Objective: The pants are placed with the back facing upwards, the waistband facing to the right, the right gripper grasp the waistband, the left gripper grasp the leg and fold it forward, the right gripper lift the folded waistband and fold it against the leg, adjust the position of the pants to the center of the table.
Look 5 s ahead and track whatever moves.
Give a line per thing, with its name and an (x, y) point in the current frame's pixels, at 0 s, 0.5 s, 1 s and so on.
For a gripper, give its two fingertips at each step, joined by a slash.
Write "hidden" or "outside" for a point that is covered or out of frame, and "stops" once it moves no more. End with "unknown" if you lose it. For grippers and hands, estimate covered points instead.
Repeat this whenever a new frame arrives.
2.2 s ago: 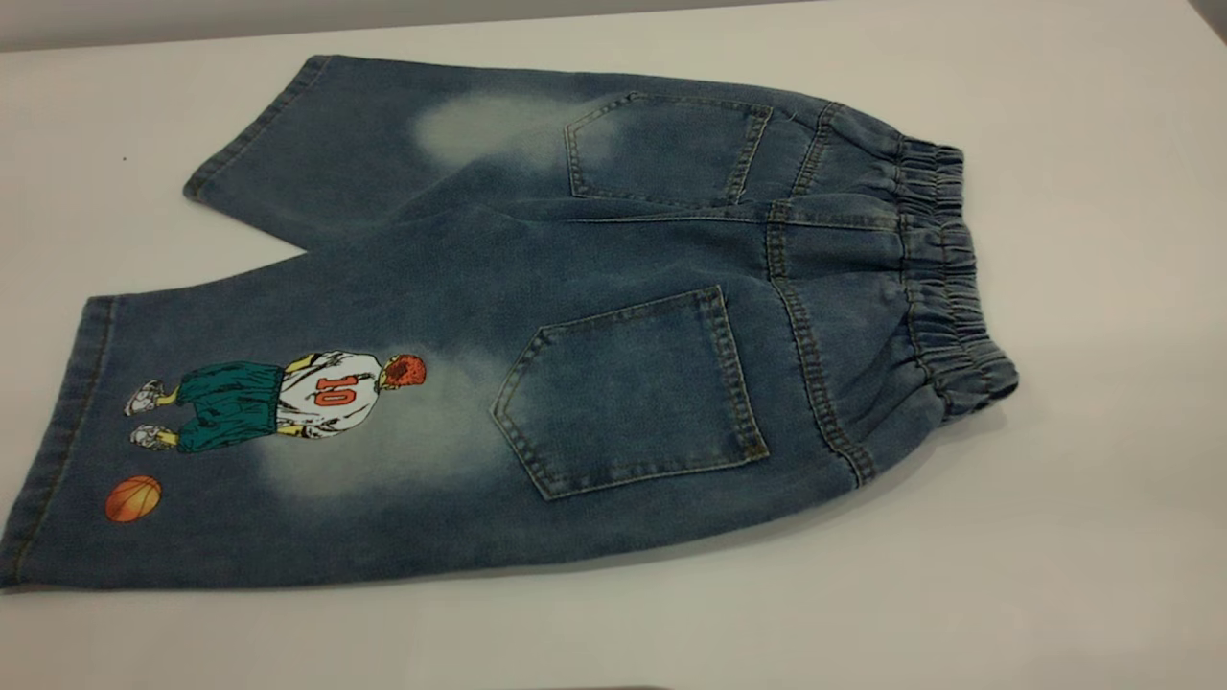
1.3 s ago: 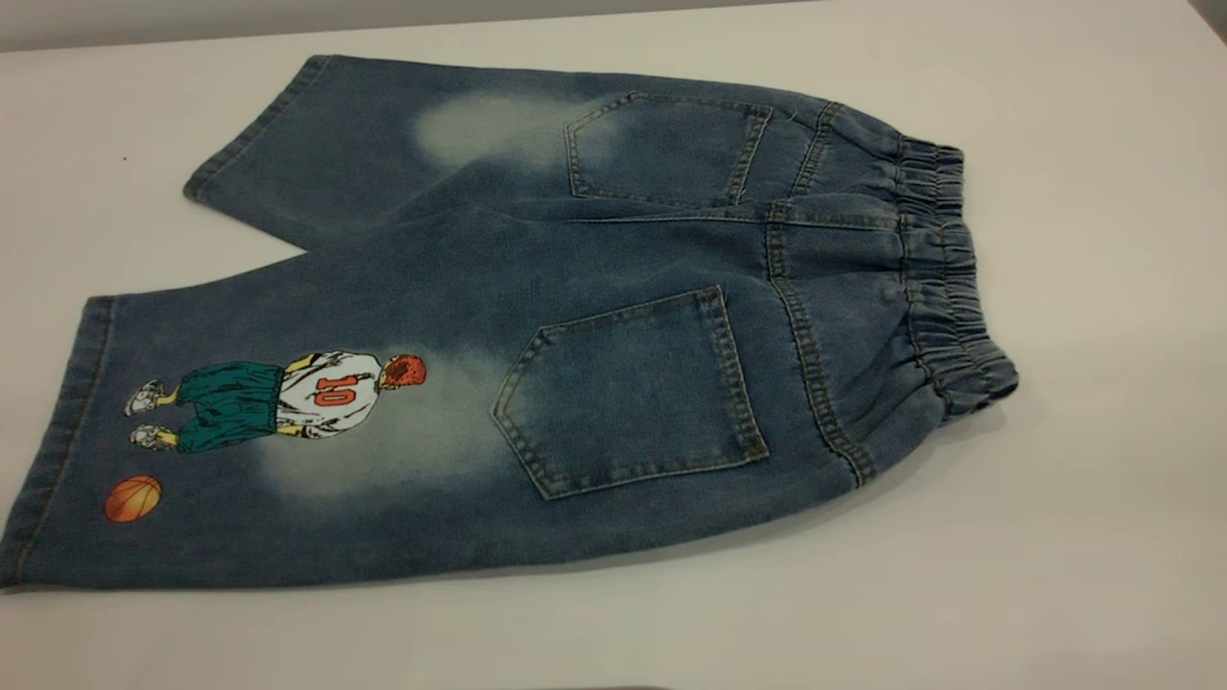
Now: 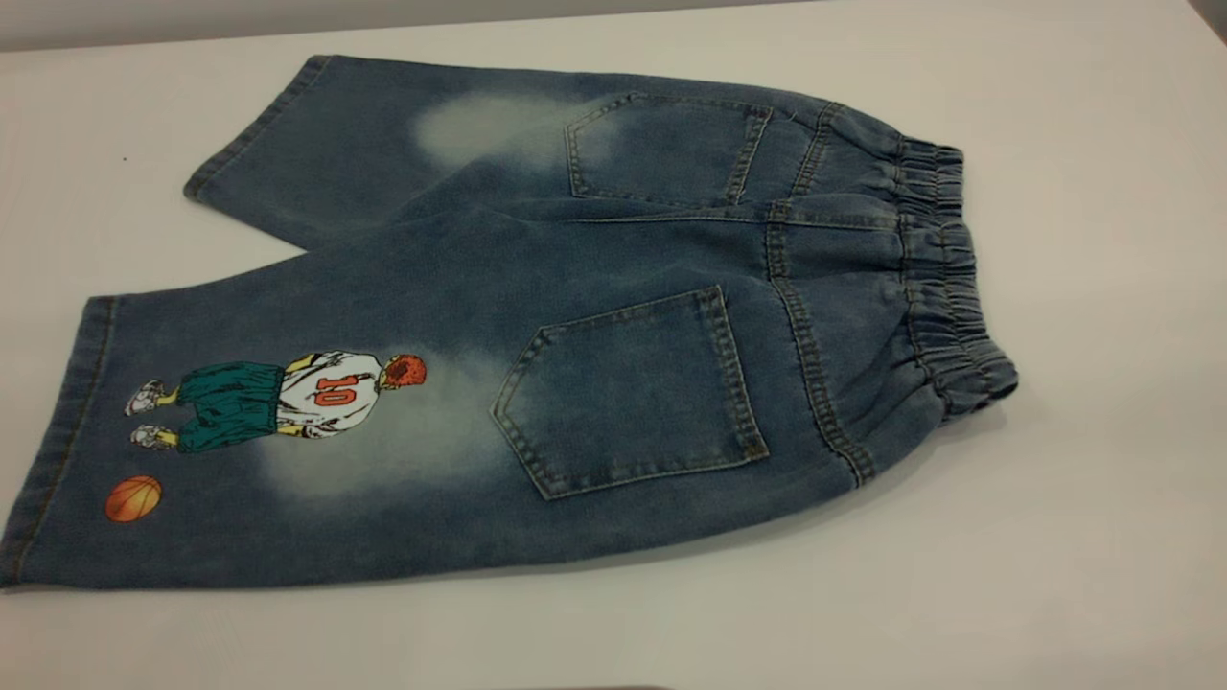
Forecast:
robot's left gripper: outside outside outside outside outside outside outside outside outside/(1, 504) outside/(38, 577) outside/(53, 573)
robot's right gripper: outside outside (1073, 158)/(1167, 204) (974, 289)/(1055, 332) (954, 373)/(1032, 413) (931, 360)/(996, 398) (945, 375)/(950, 378) (932, 369)/(936, 371) (925, 359)/(930, 362) stops

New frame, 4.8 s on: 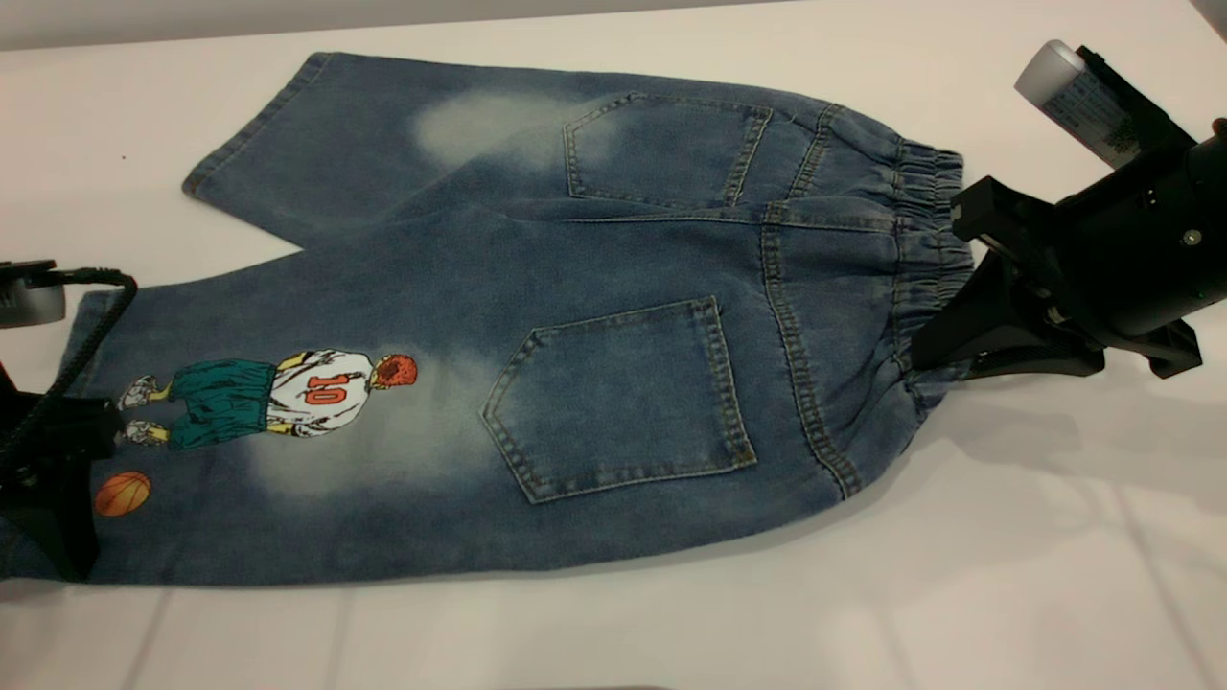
blue denim pants: (498, 320) (504, 276) (509, 231) (519, 190) (545, 164) (567, 144) (577, 143) (583, 142) (577, 142) stops
robot's left gripper: outside/(55, 574) outside/(22, 572) outside outside (136, 61)/(142, 61) (207, 37)/(213, 37) (239, 19)/(265, 22) (183, 7)/(257, 18) (278, 22)/(348, 50) (403, 77)/(468, 106) (417, 111)/(482, 138)
robot's right gripper: (923, 357)/(929, 360) (923, 357)/(929, 360) (918, 250)/(922, 253) (914, 108)/(918, 111) (892, 69)/(896, 72) (934, 69)/(938, 71) (923, 51)/(963, 72) outside/(998, 17) (946, 55)/(1013, 96) (935, 121)/(998, 147) (894, 140)/(948, 170)

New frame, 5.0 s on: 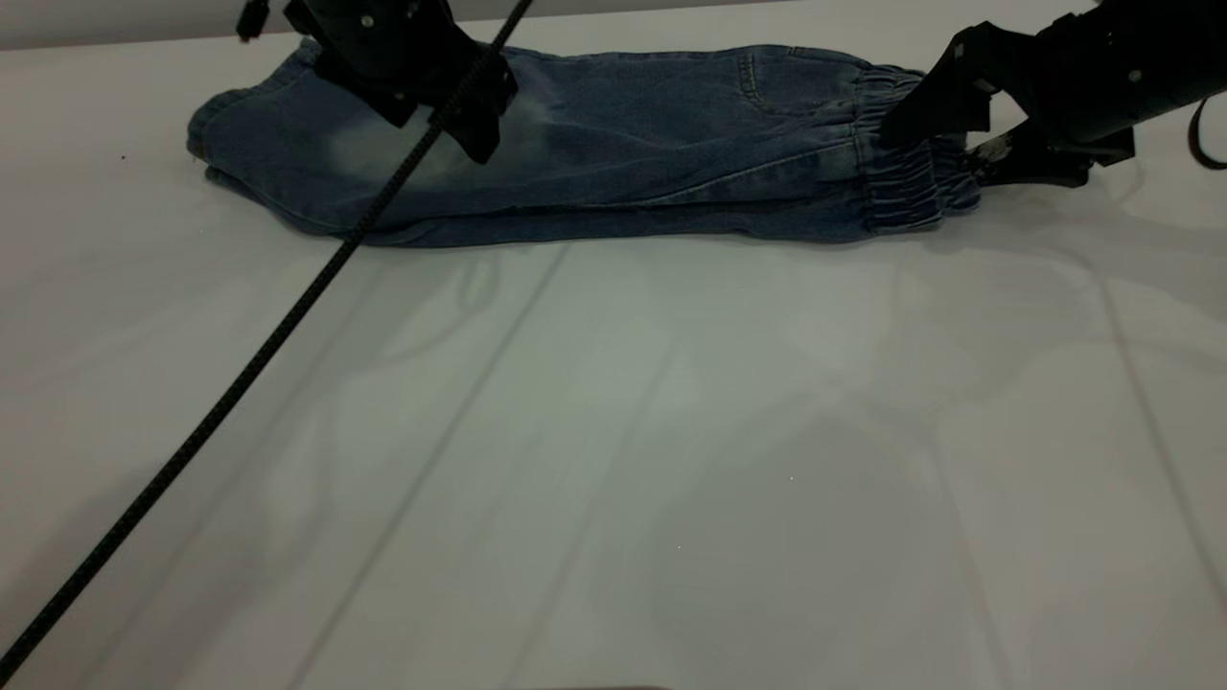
blue denim pants: (571, 144) (534, 147) (521, 153) (529, 155) (536, 156) (534, 156) (518, 152) (507, 149) (546, 124) (596, 111) (635, 131)
robot's left gripper: (417, 111)/(482, 138) (433, 162)/(496, 184) (510, 178)/(572, 205) (533, 141)/(596, 168) (535, 91)/(600, 118) (535, 92)/(601, 119) (538, 106)/(602, 133) (537, 111)/(601, 137) (458, 109)/(523, 132) (460, 169)/(525, 186) (597, 195)/(664, 216)
robot's right gripper: (894, 140)/(948, 170) (858, 151)/(903, 184) (824, 169)/(869, 195) (879, 168)/(880, 169) (935, 108)/(957, 127) (891, 161)/(947, 221) (863, 135)/(893, 186) (888, 156)/(890, 159) outside outside outside

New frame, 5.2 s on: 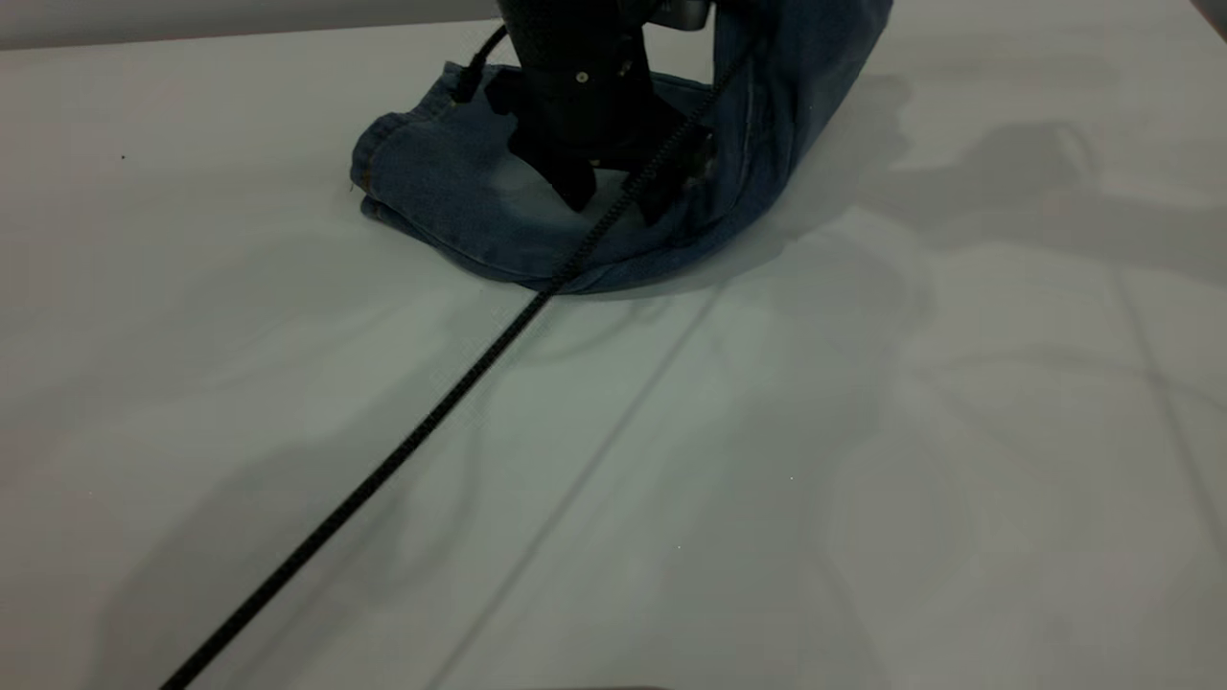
blue denim pants: (648, 138) (631, 146) (602, 167) (585, 184) (577, 192) (577, 192) (577, 192) (605, 188) stops
robot's left gripper: (600, 195)/(667, 217) outside outside outside outside (467, 11)/(508, 44) (537, 183)/(550, 228) (577, 203)/(628, 241) (577, 34)/(636, 75) outside outside
robot's right gripper: outside outside outside (465, 64)/(473, 66) (419, 62)/(496, 100) (826, 67)/(897, 81) (896, 72)/(968, 80) (896, 72)/(968, 80) outside outside outside

